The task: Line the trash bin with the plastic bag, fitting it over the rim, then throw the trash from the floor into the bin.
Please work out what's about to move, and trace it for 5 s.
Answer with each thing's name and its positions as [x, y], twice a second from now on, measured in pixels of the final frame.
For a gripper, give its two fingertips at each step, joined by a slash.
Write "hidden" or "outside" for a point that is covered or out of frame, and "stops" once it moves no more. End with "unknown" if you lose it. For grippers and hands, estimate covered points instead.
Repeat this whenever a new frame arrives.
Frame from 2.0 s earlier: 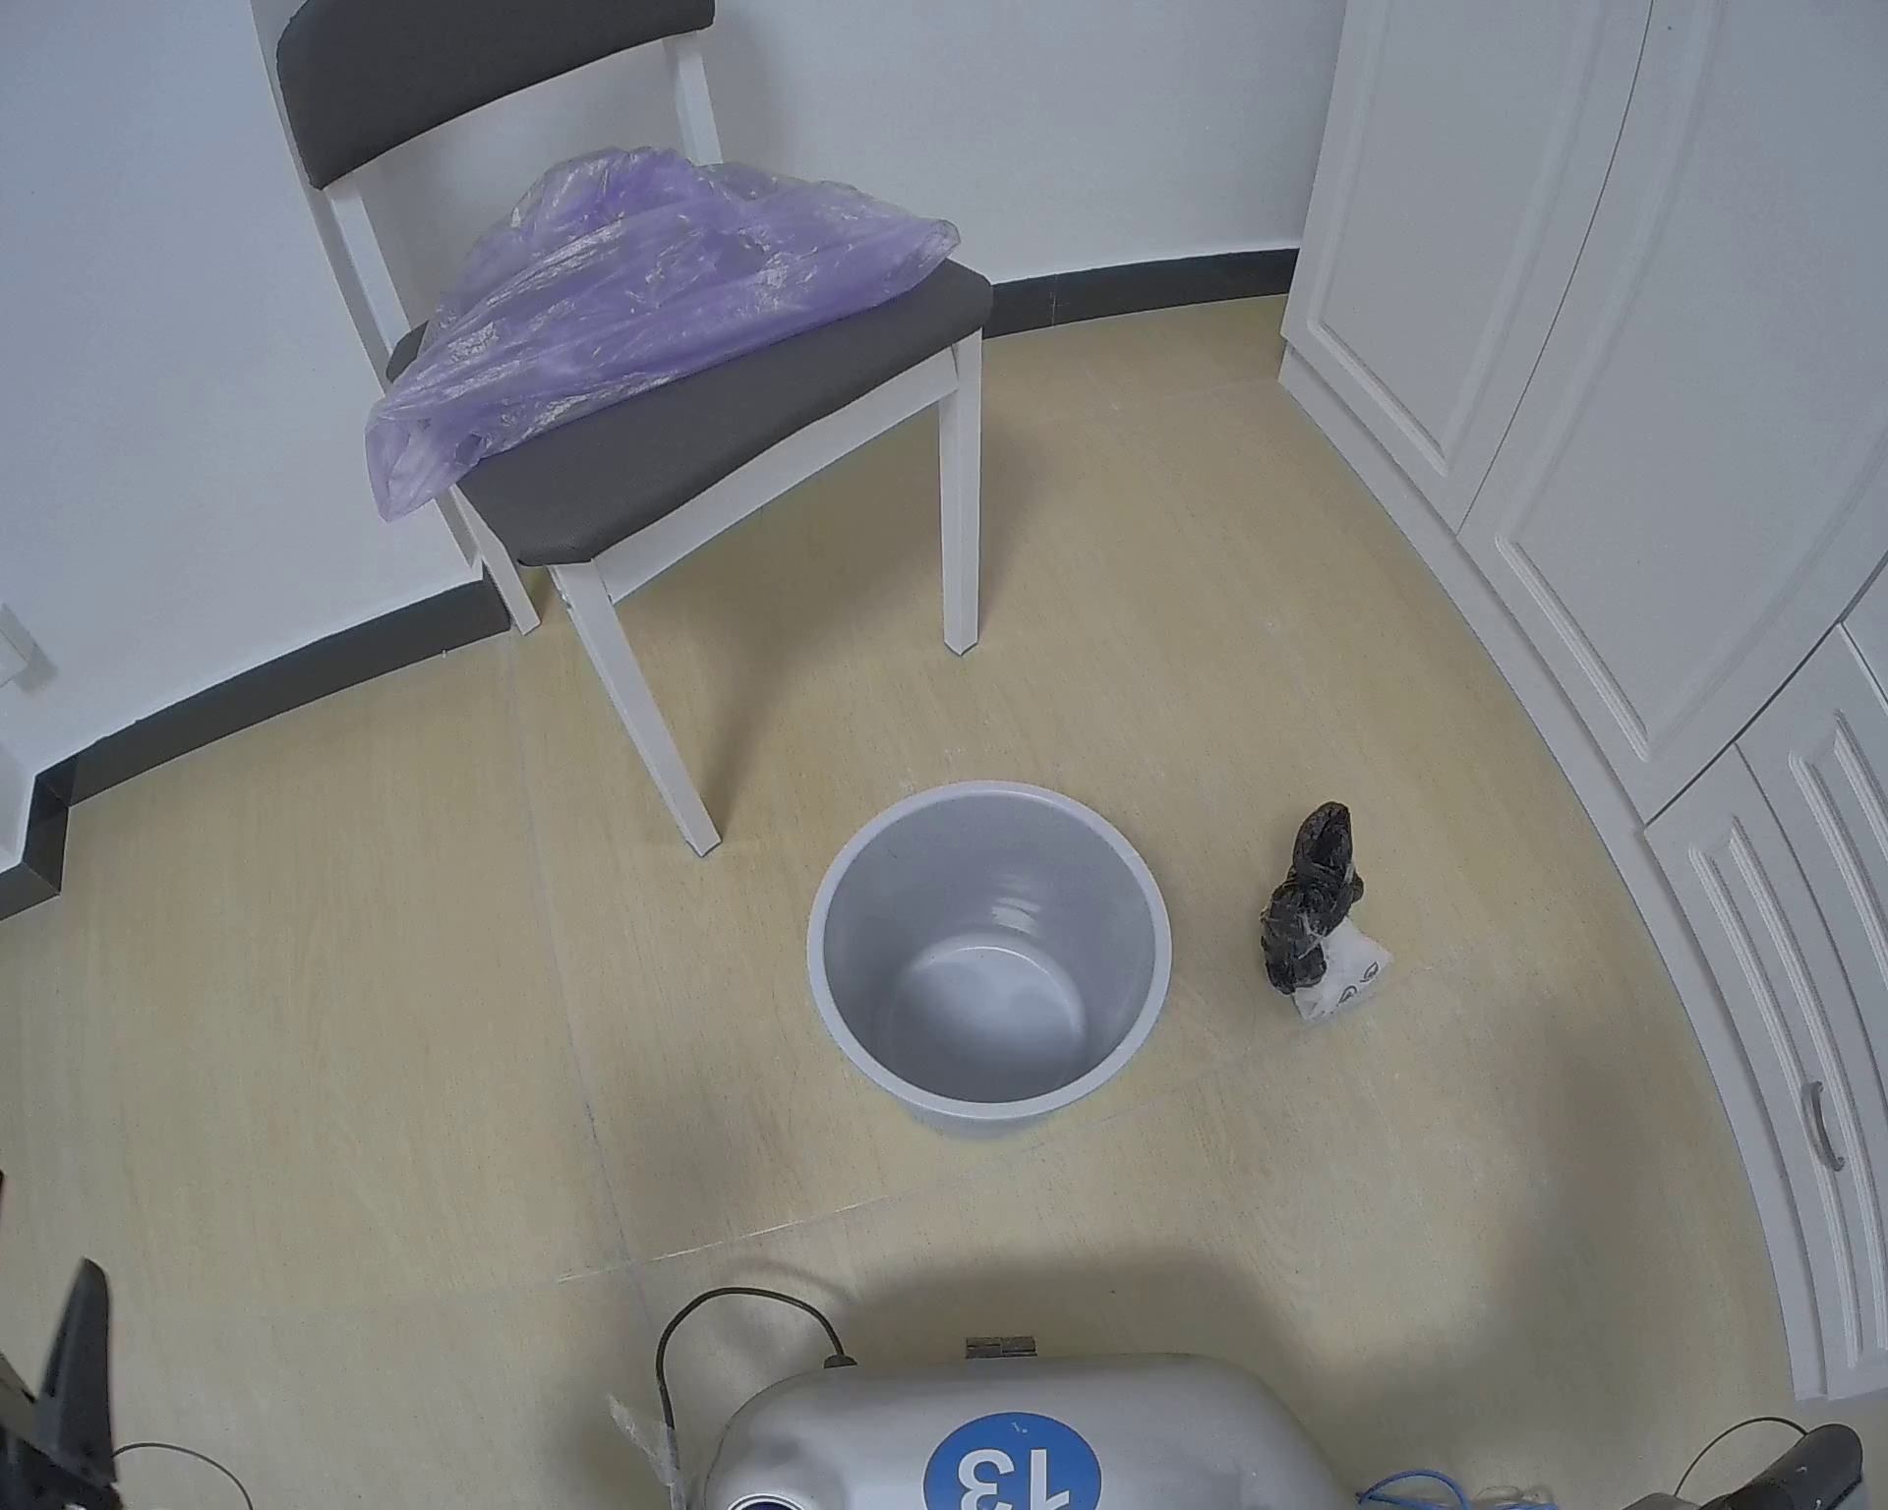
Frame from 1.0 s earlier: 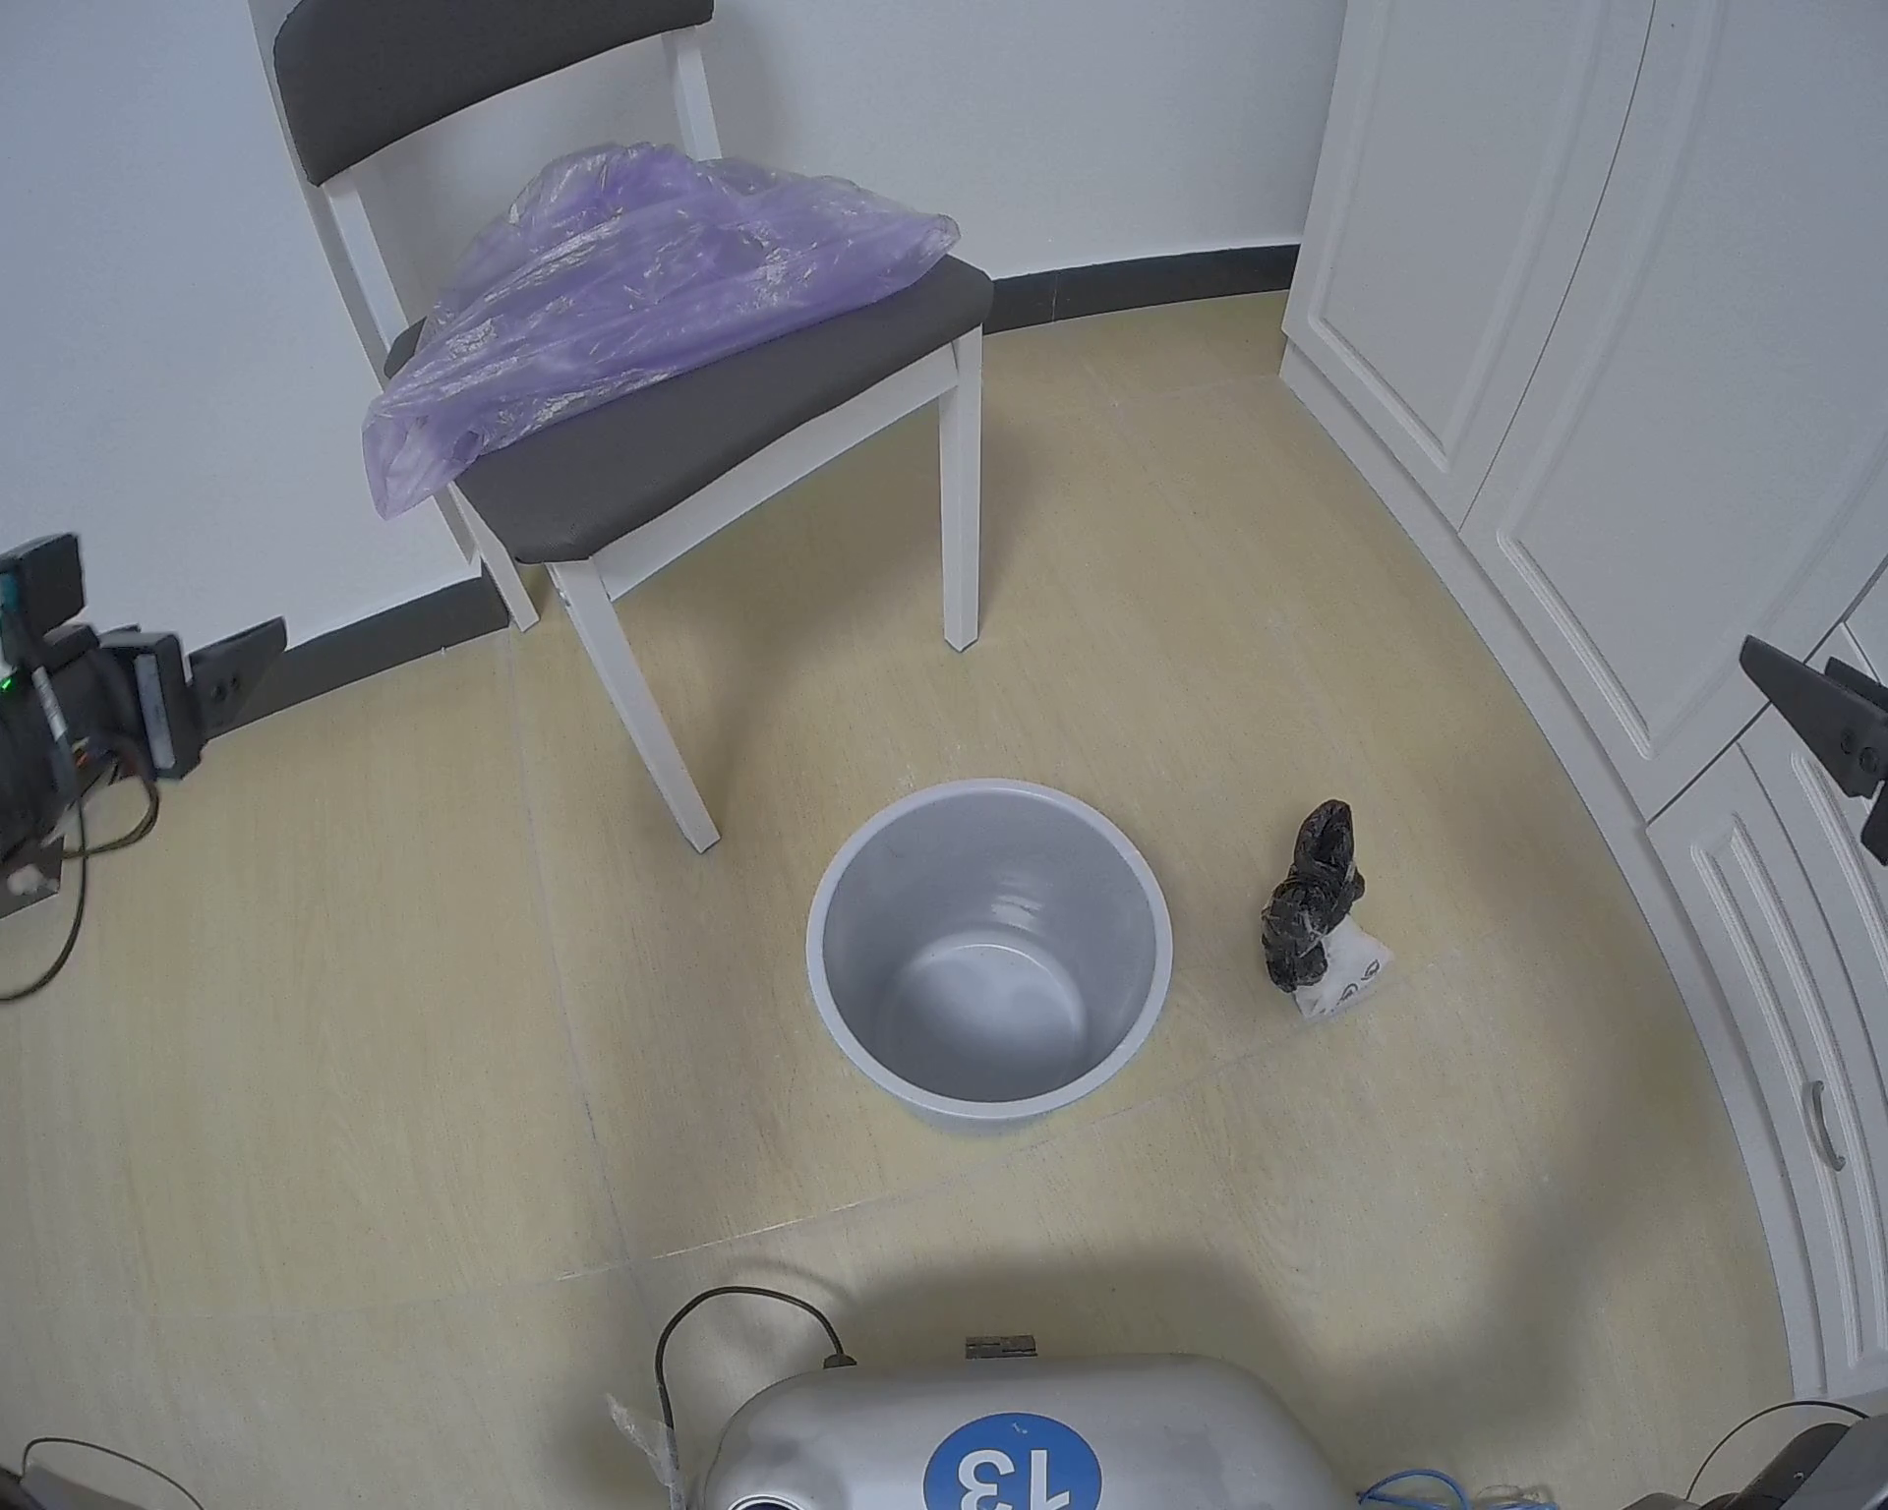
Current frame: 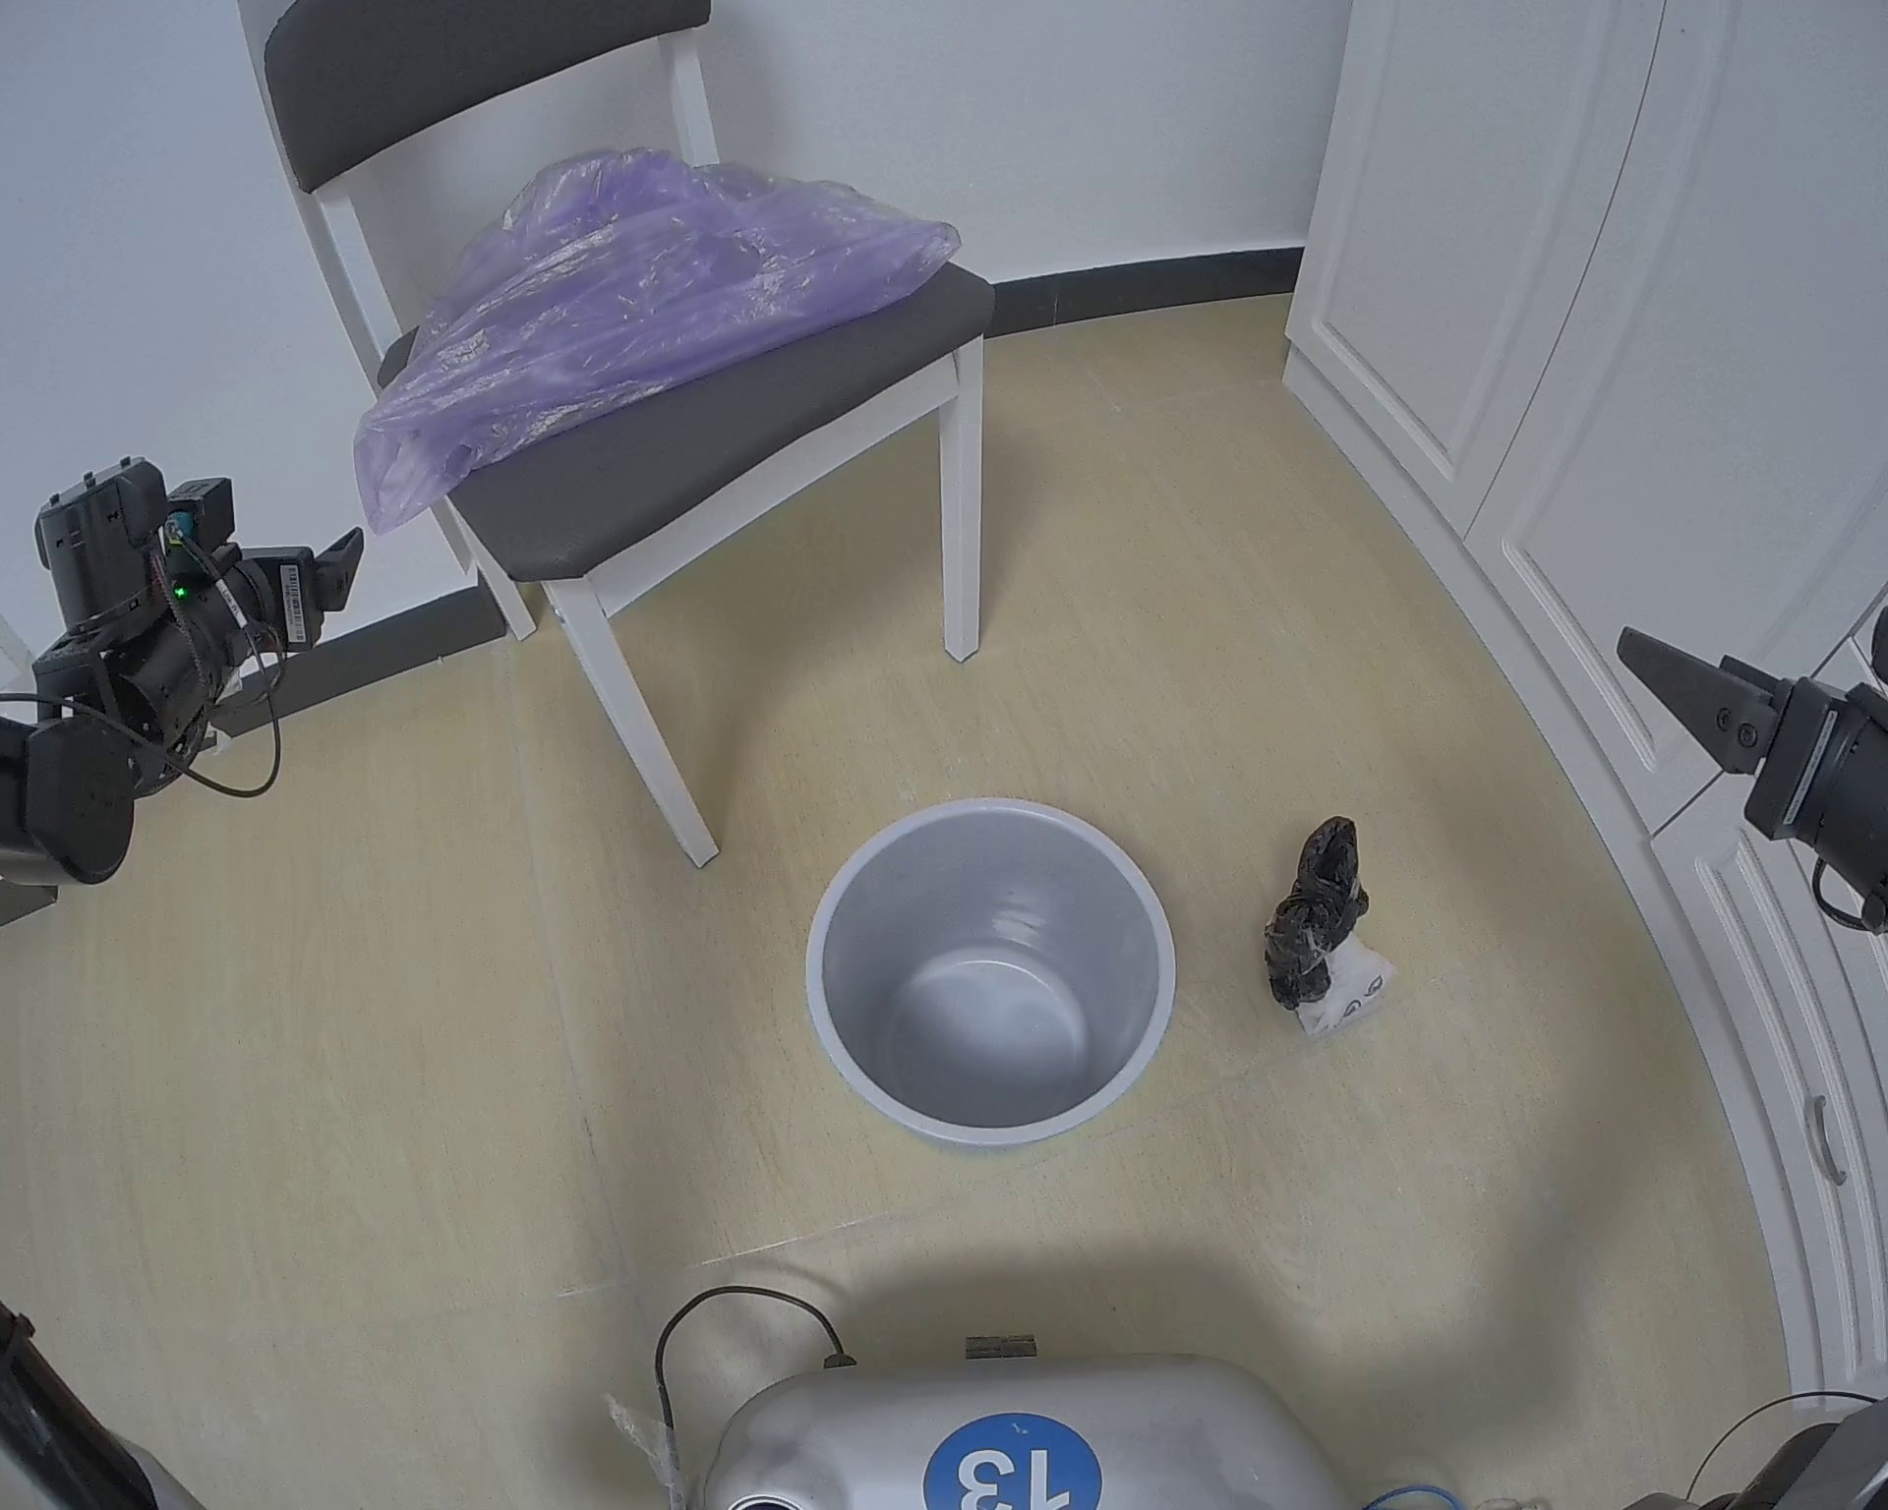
purple plastic bag: [631, 307] [627, 317] [625, 321] [627, 319] [631, 313] [638, 293] [626, 302] [630, 337] [723, 377] [805, 442] [759, 440]
robot's left gripper: [230, 549]/[358, 548] [239, 501]/[362, 497] [264, 490]/[383, 484] [321, 481]/[360, 480] [362, 414]/[367, 413] [414, 225]/[422, 224] [420, 119]/[428, 118] [489, 48]/[498, 46] outside outside outside
robot's right gripper: [1634, 643]/[1728, 671] [1637, 636]/[1729, 667] [1645, 609]/[1733, 647] [1647, 600]/[1735, 640] [1644, 600]/[1731, 639] [1629, 617]/[1716, 650] [1614, 645]/[1702, 670] [1462, 712]/[1569, 717] [1296, 675]/[1412, 711] [1223, 812]/[1346, 819] [1159, 932]/[1282, 904]

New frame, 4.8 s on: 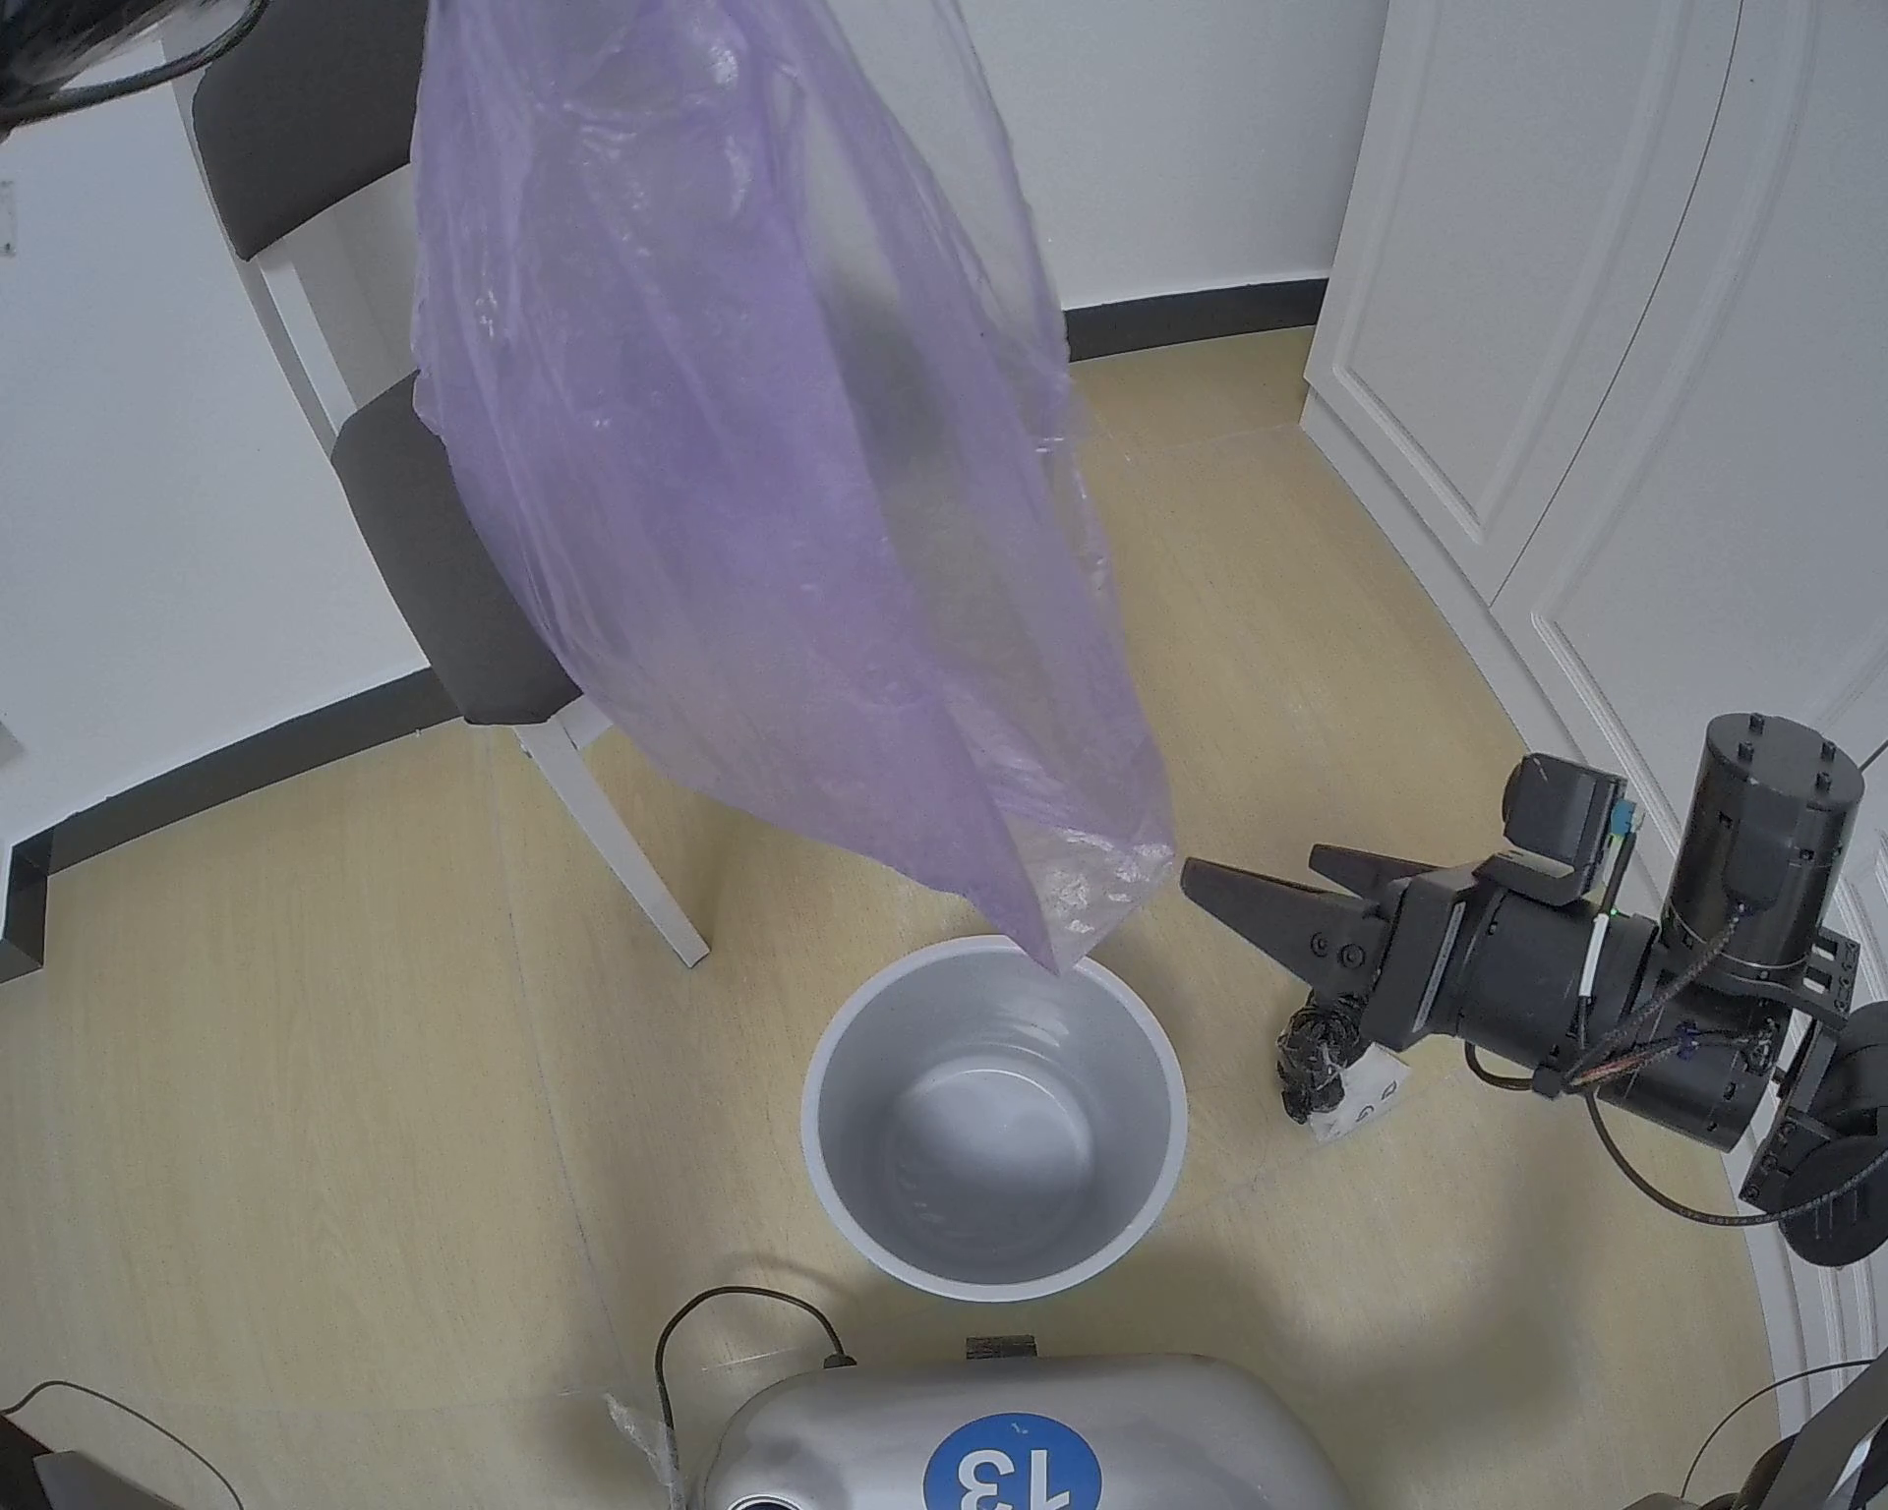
purple plastic bag: [773, 442] [737, 437] [784, 427] [850, 448] [873, 448] [879, 490] [923, 905] [1075, 969] [1122, 1052] [1124, 1079] [1115, 1079]
robot's left gripper: outside outside outside outside outside [545, 121]/[556, 122] [536, 757]/[545, 763] [857, 867]/[868, 873] [958, 992]/[967, 997] [984, 960]/[994, 963] [997, 967]/[1005, 970]
robot's right gripper: [1193, 884]/[1314, 869] [1125, 968]/[1250, 937] [1088, 902]/[1209, 898] [1092, 810]/[1208, 838] [1200, 817]/[1206, 818] [1273, 859]/[1278, 858] [1323, 902]/[1329, 899] [1215, 816]/[1222, 811] [1174, 950]/[1181, 945] [1206, 945]/[1212, 941] [1231, 957]/[1237, 953]

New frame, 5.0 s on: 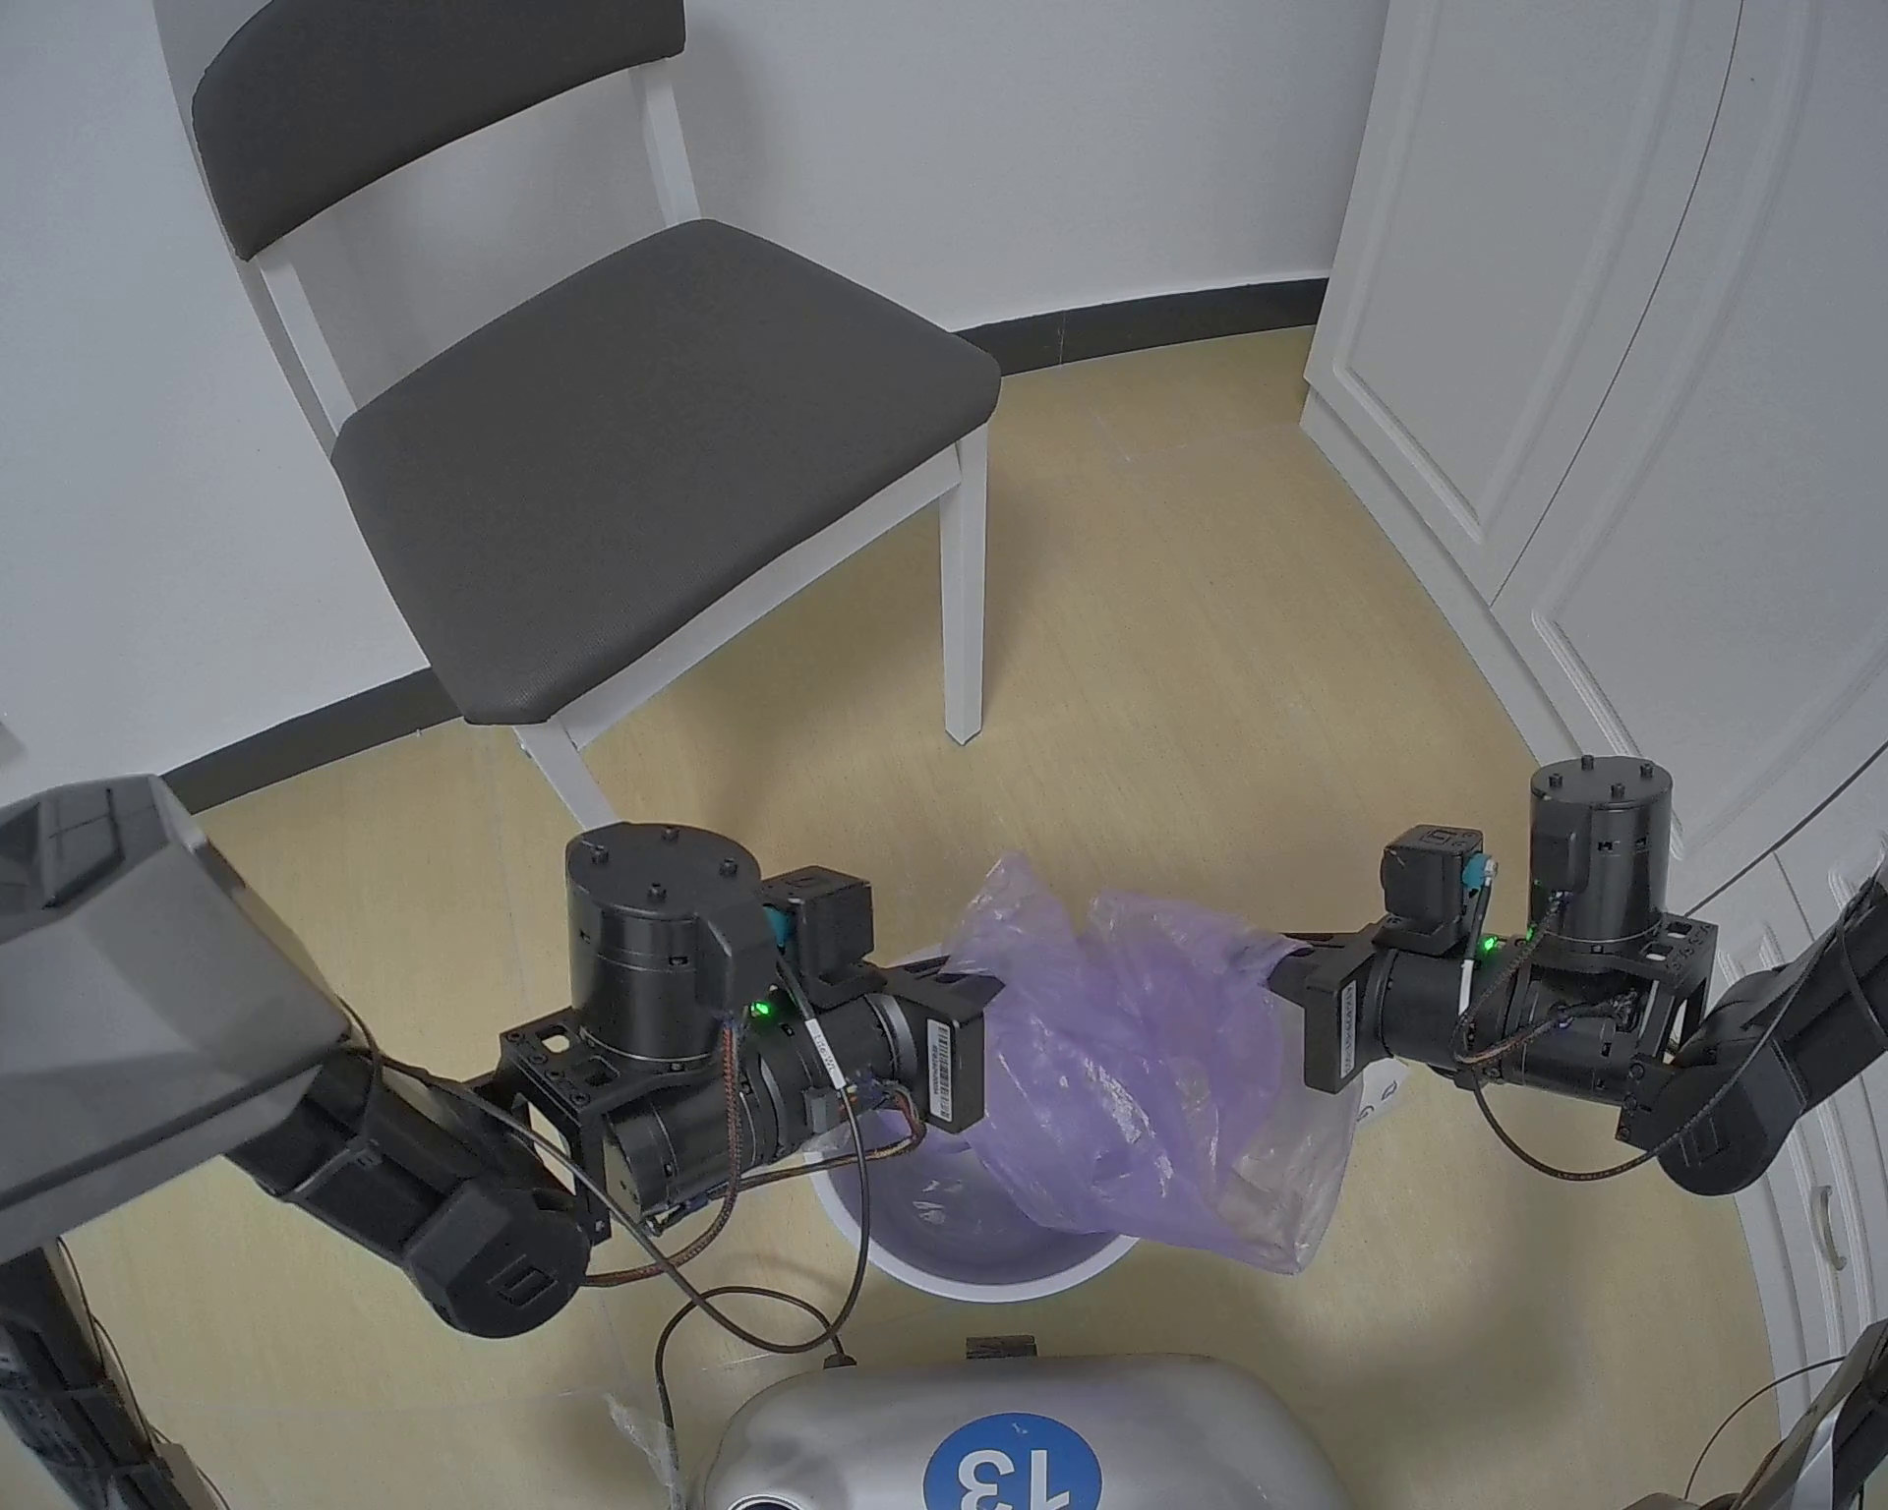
purple plastic bag: [1115, 1079] [1097, 1115] [1095, 1171] [1091, 1193] [1081, 1187] [1063, 1196] [1050, 1211] [1052, 1190] [1056, 1204] stops
robot's left gripper: [997, 967]/[1005, 970] [875, 1032]/[882, 1035] [831, 1125]/[838, 1128] [819, 1178]/[825, 1182] [824, 1088]/[830, 1091] [769, 1169]/[775, 1172] [737, 1153]/[742, 1157] [748, 1111]/[753, 1115] [786, 1110]/[790, 1114] [780, 1107]/[785, 1111] [774, 1122]/[780, 1125]
robot's right gripper: [1231, 957]/[1237, 953] [1315, 1013]/[1320, 1009] [1370, 1110]/[1374, 1105] [1364, 1134]/[1368, 1128] [1307, 1061]/[1311, 1056] [1354, 1117]/[1357, 1112] [1360, 1165]/[1363, 1159] [1394, 1196]/[1396, 1190] [1337, 1251]/[1389, 1107] [1178, 1193]/[1258, 1018] [1060, 1240]/[1132, 1053]

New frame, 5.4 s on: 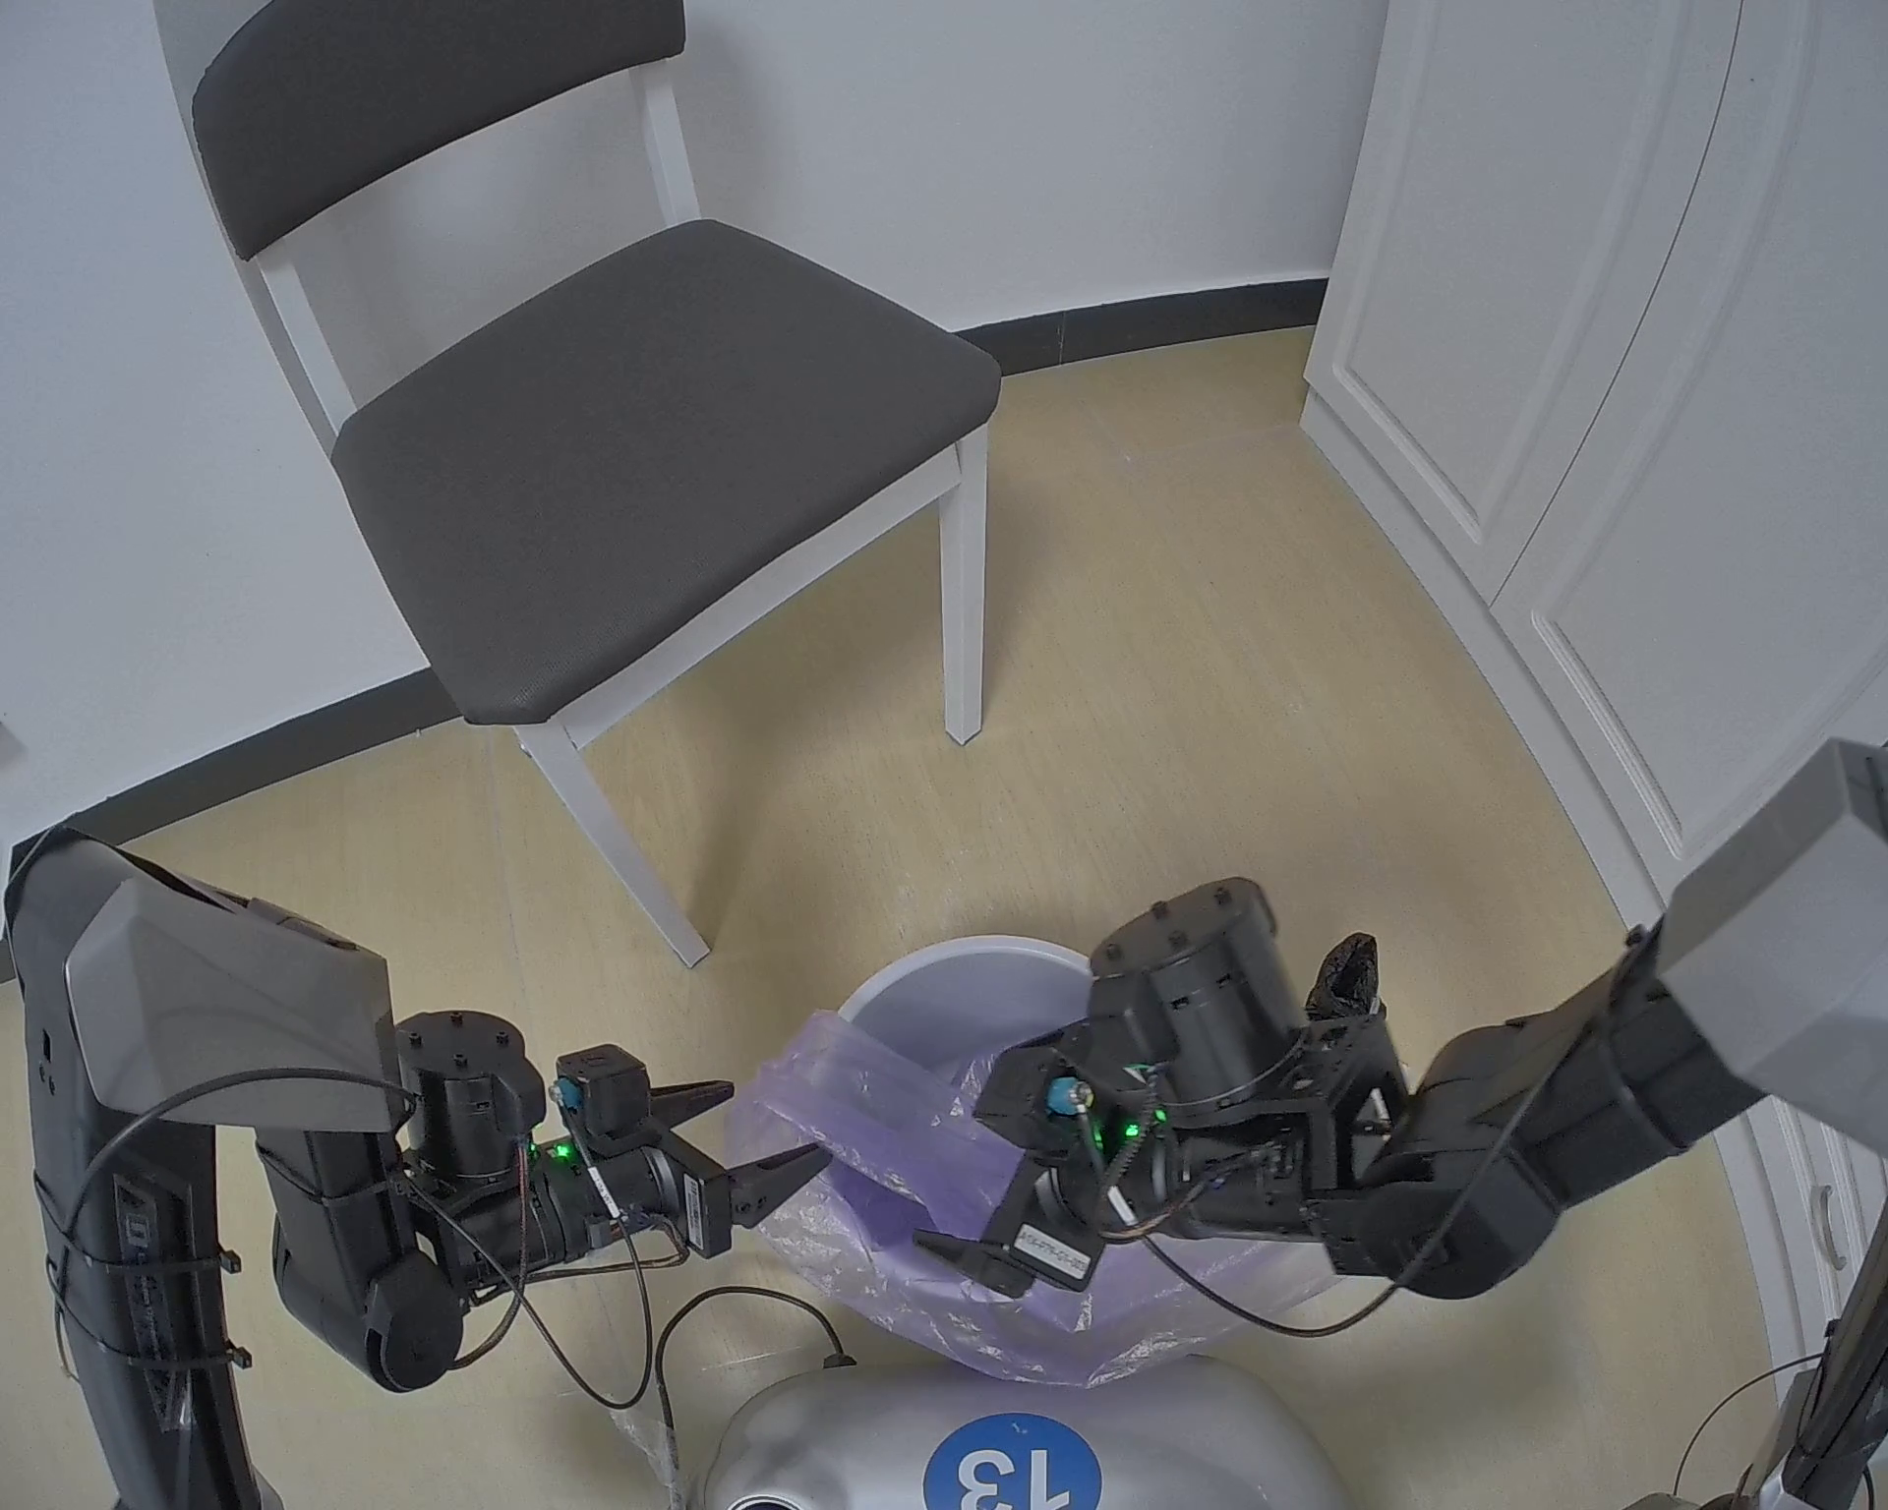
purple plastic bag: [1050, 1209] [1049, 1191] [1048, 1174] [1047, 1156] [1035, 1115] [1034, 1107] [1027, 1124] [1027, 1124] [1027, 1103] [1025, 1083] [1019, 1088]
robot's right gripper: [912, 1234]/[995, 1071] [889, 1226]/[969, 1077] [927, 1125]/[936, 1110] [951, 969]/[955, 964] [971, 831]/[976, 825] [931, 873]/[1019, 761] [978, 975]/[1082, 858] [1064, 1101]/[1129, 990] [1144, 954]/[1148, 948] [1155, 890]/[1159, 885] [1124, 908]/[1129, 902]

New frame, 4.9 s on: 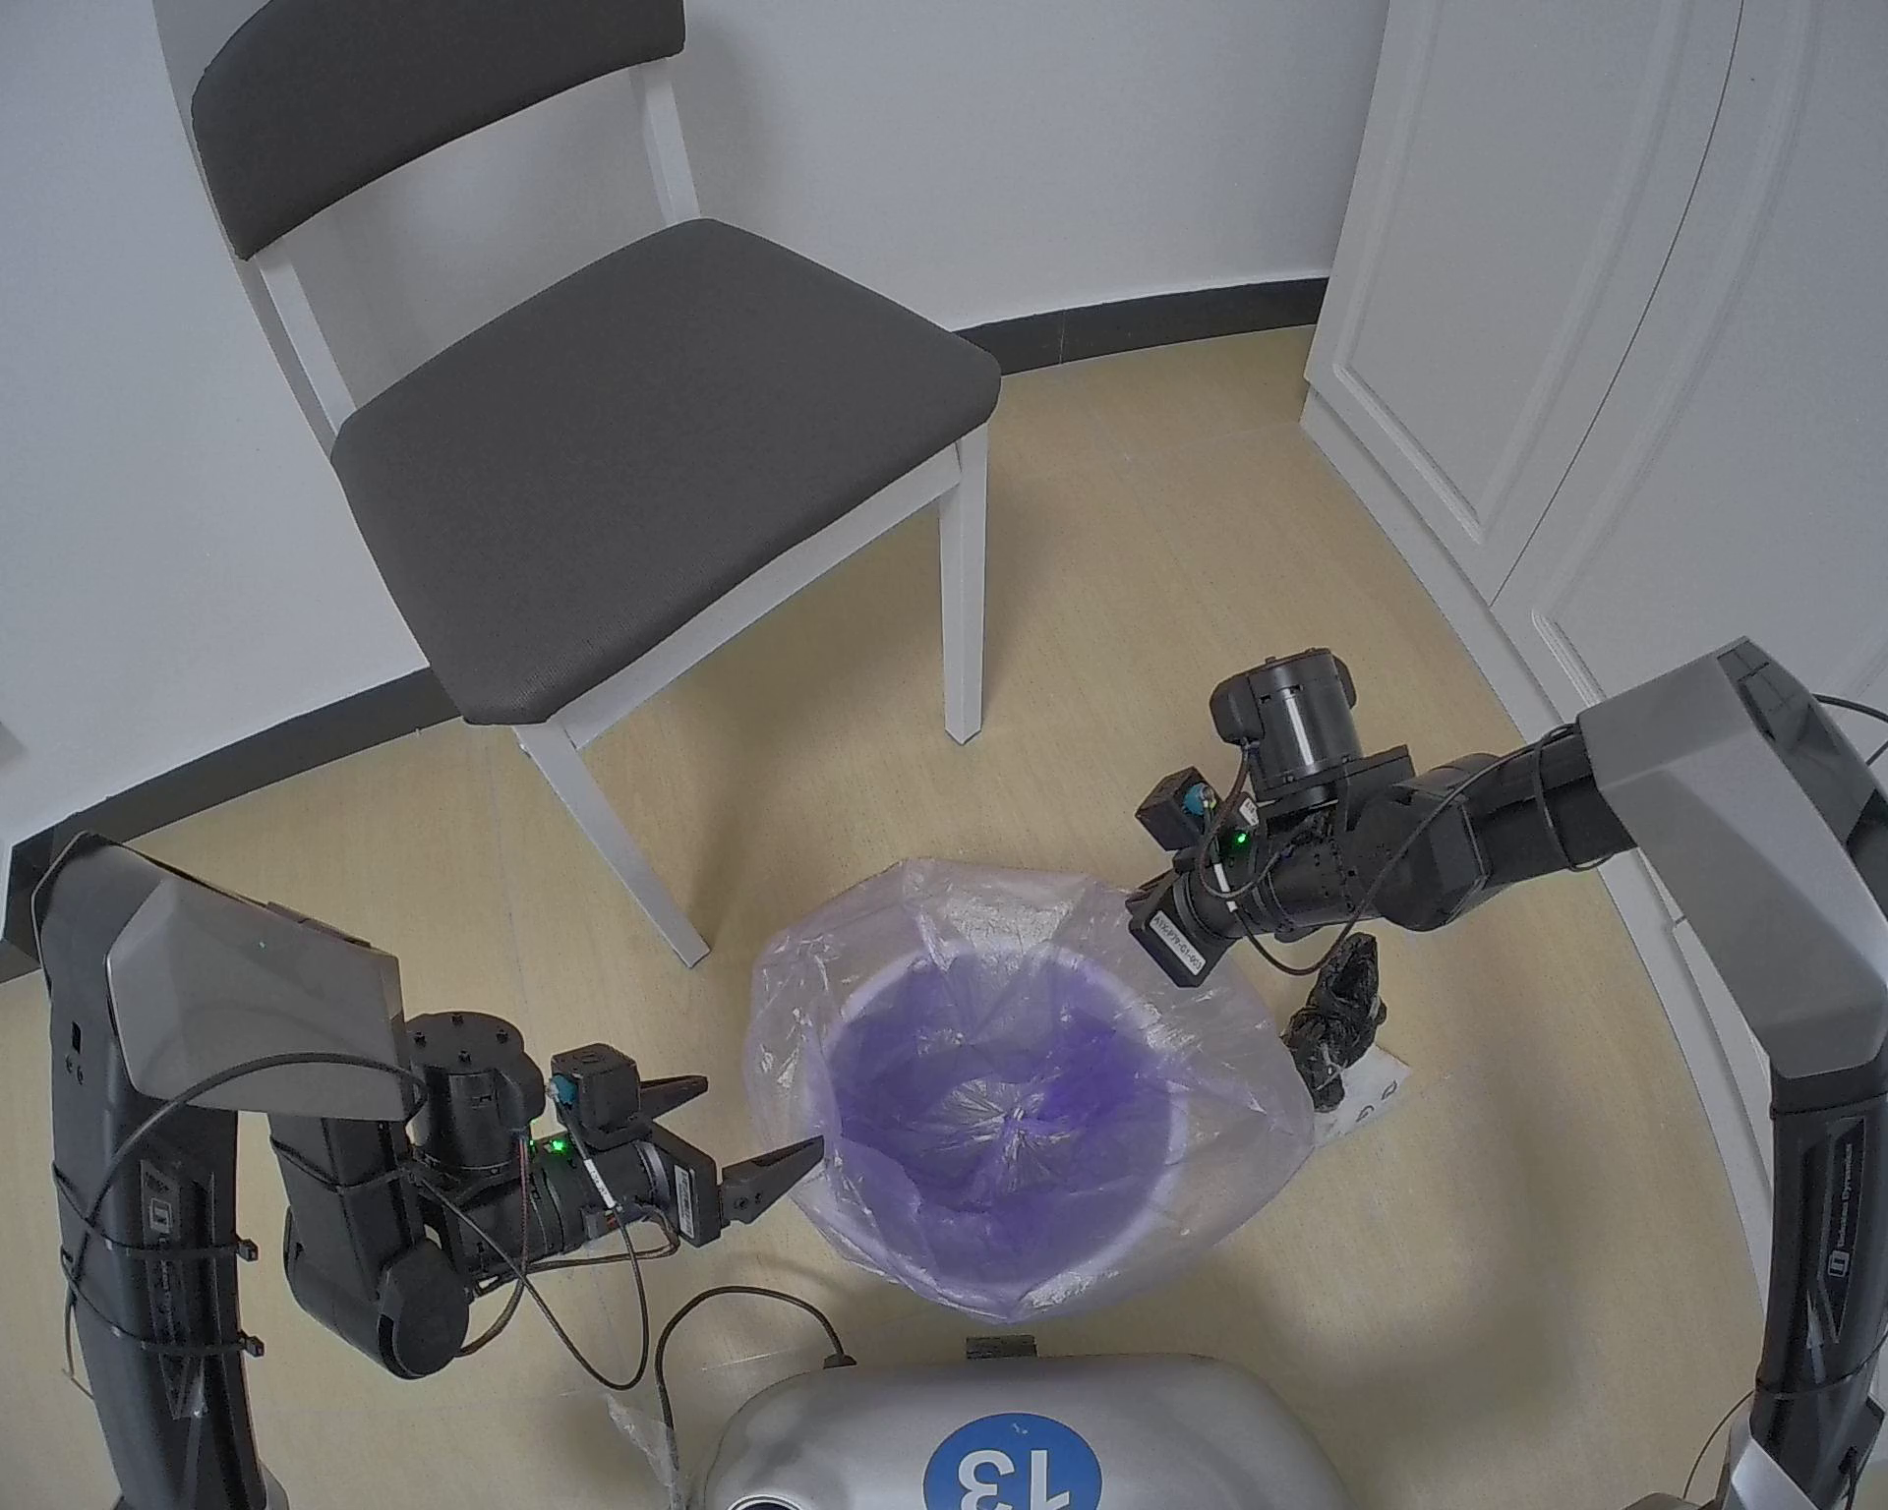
purple plastic bag: [1021, 1085] [1015, 1100] [1015, 1100] [1015, 1100] [1015, 1102] [1005, 1124] stops
robot's left gripper: [710, 1093]/[820, 1157] [706, 1086]/[818, 1145] [729, 954]/[850, 991] [722, 927]/[846, 963] [721, 925]/[841, 957] [713, 942]/[827, 969] [669, 877]/[790, 902] [655, 989]/[782, 1035] [672, 1067]/[793, 1117] [661, 1055]/[781, 1102] [645, 1075]/[764, 1120]
robot's right gripper: [1130, 907]/[1135, 902] [1076, 932]/[1168, 830] [1137, 966]/[1234, 861] [1133, 985]/[1236, 894] [1135, 969]/[1238, 890] [1131, 975]/[1232, 906] [1153, 922]/[1261, 859] [1231, 1071]/[1330, 978] [1252, 1129]/[1349, 1031] [1231, 1147]/[1327, 1052] [1208, 1153]/[1302, 1064]

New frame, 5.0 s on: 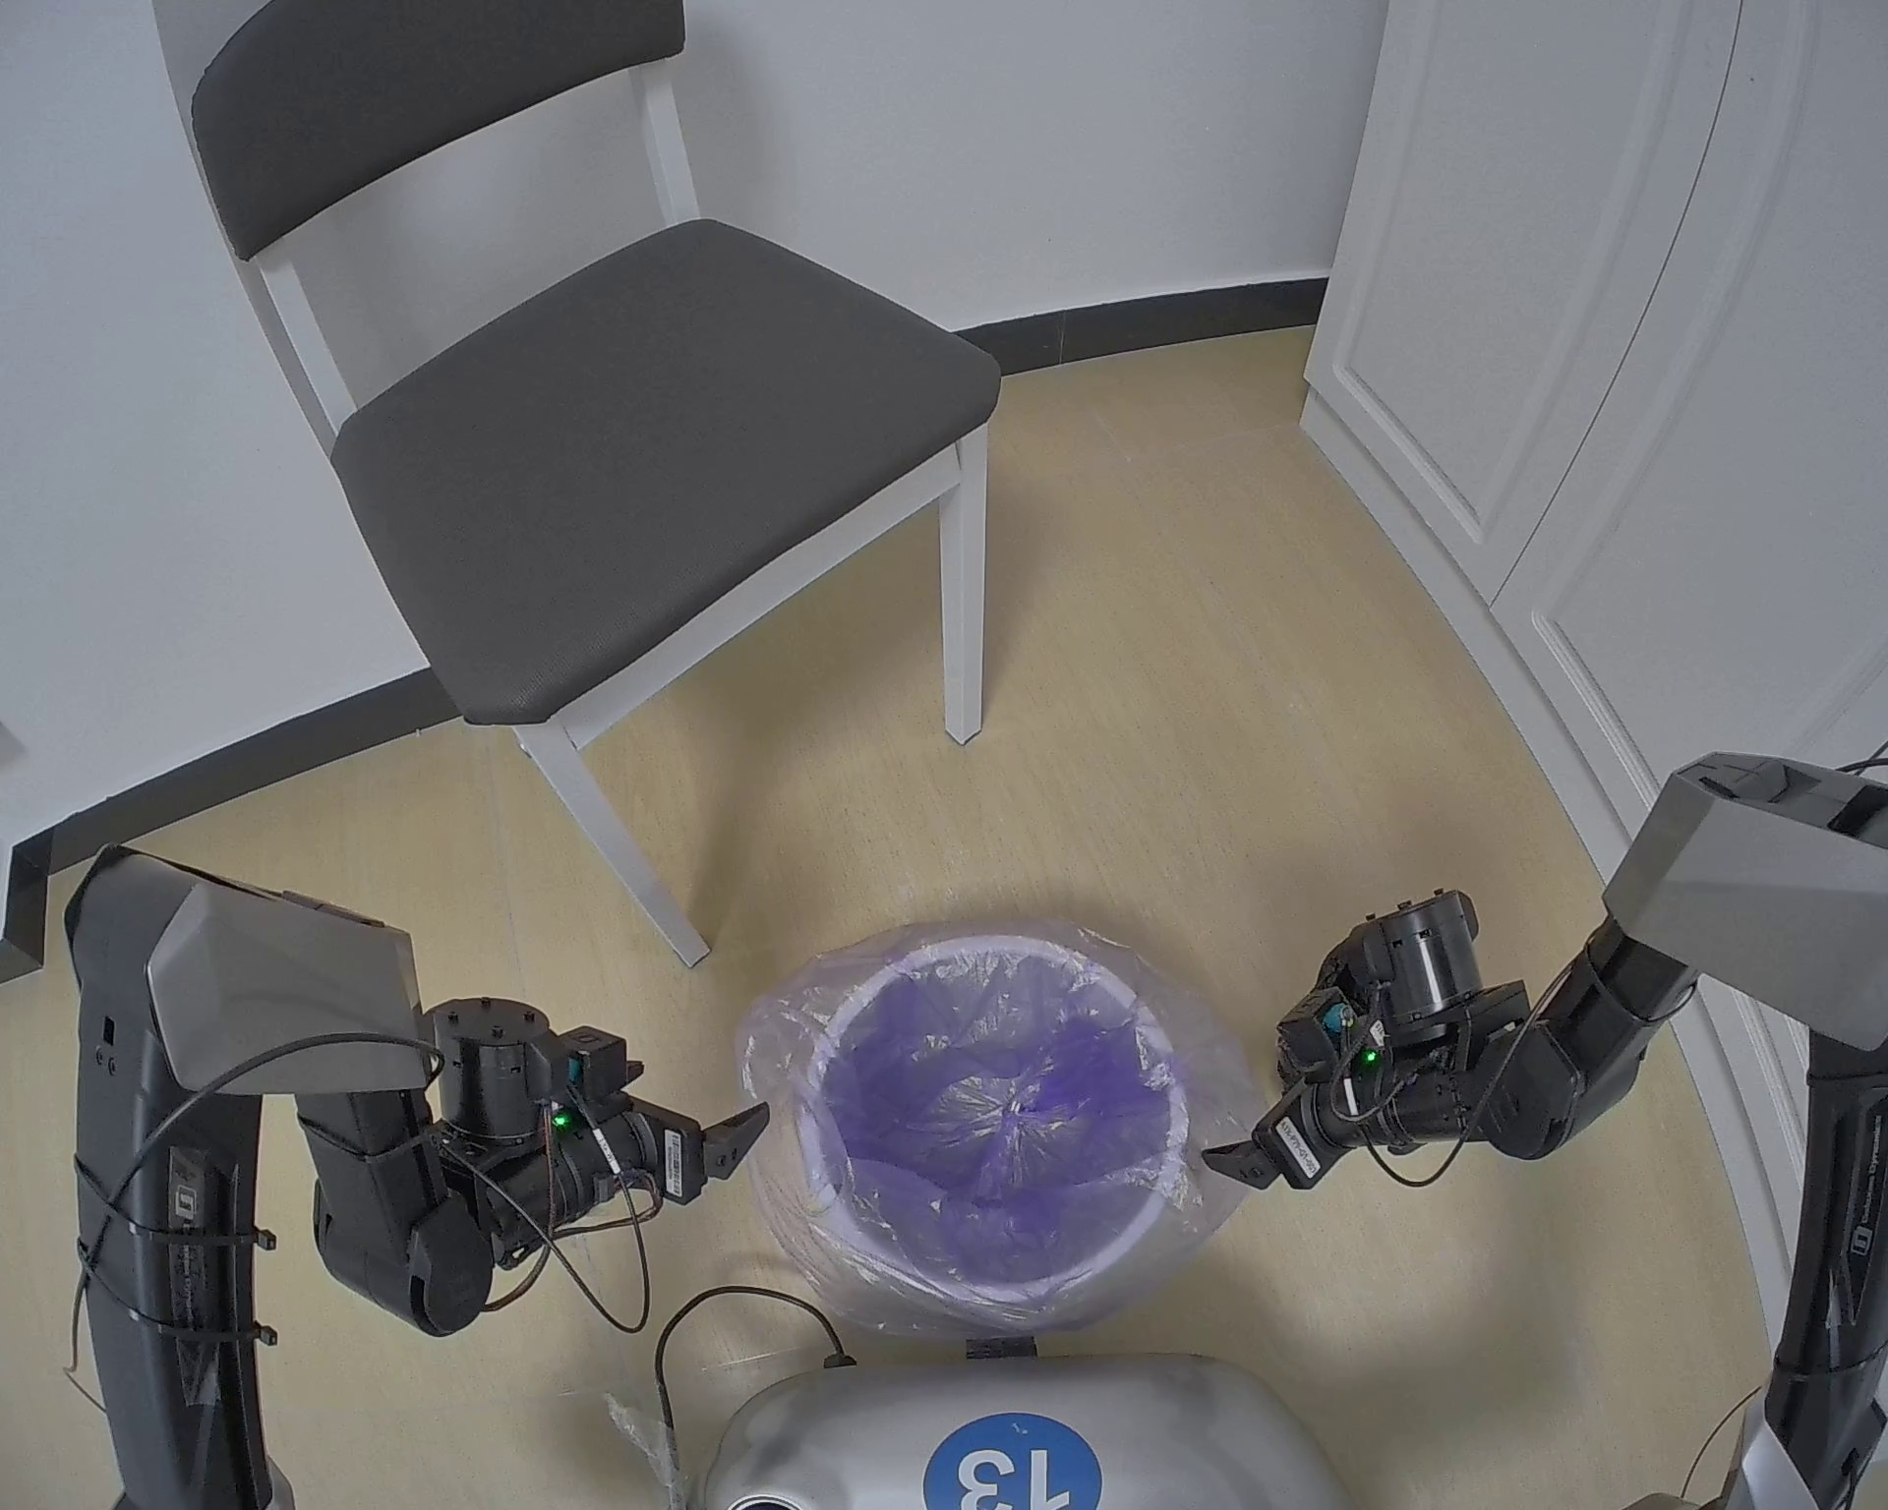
purple plastic bag: [997, 1129] [988, 1129] [985, 1124] [985, 1121] [985, 1121] [985, 1110] [983, 1092] [982, 1073] stops
robot's left gripper: [645, 1075]/[764, 1120] [672, 1077]/[784, 1115] [673, 1068]/[782, 1103] [643, 1078]/[758, 1119] [629, 1098]/[751, 1152] [613, 1081]/[739, 1152] [596, 1044]/[725, 1120] [451, 1021]/[577, 1069] [308, 969]/[427, 988] [277, 944]/[399, 962] [345, 957]/[477, 988]
robot's right gripper: [1208, 1153]/[1302, 1064] [1176, 1105]/[1267, 1024] [1166, 1095]/[1249, 1014] [1218, 1138]/[1297, 1044] [1275, 1104]/[1361, 994] [1281, 1064]/[1371, 949] [1173, 1088]/[1278, 966] [1041, 1172]/[1135, 1032] [1038, 1132]/[1125, 1015] [1153, 996]/[1244, 911] [1193, 955]/[1281, 891]

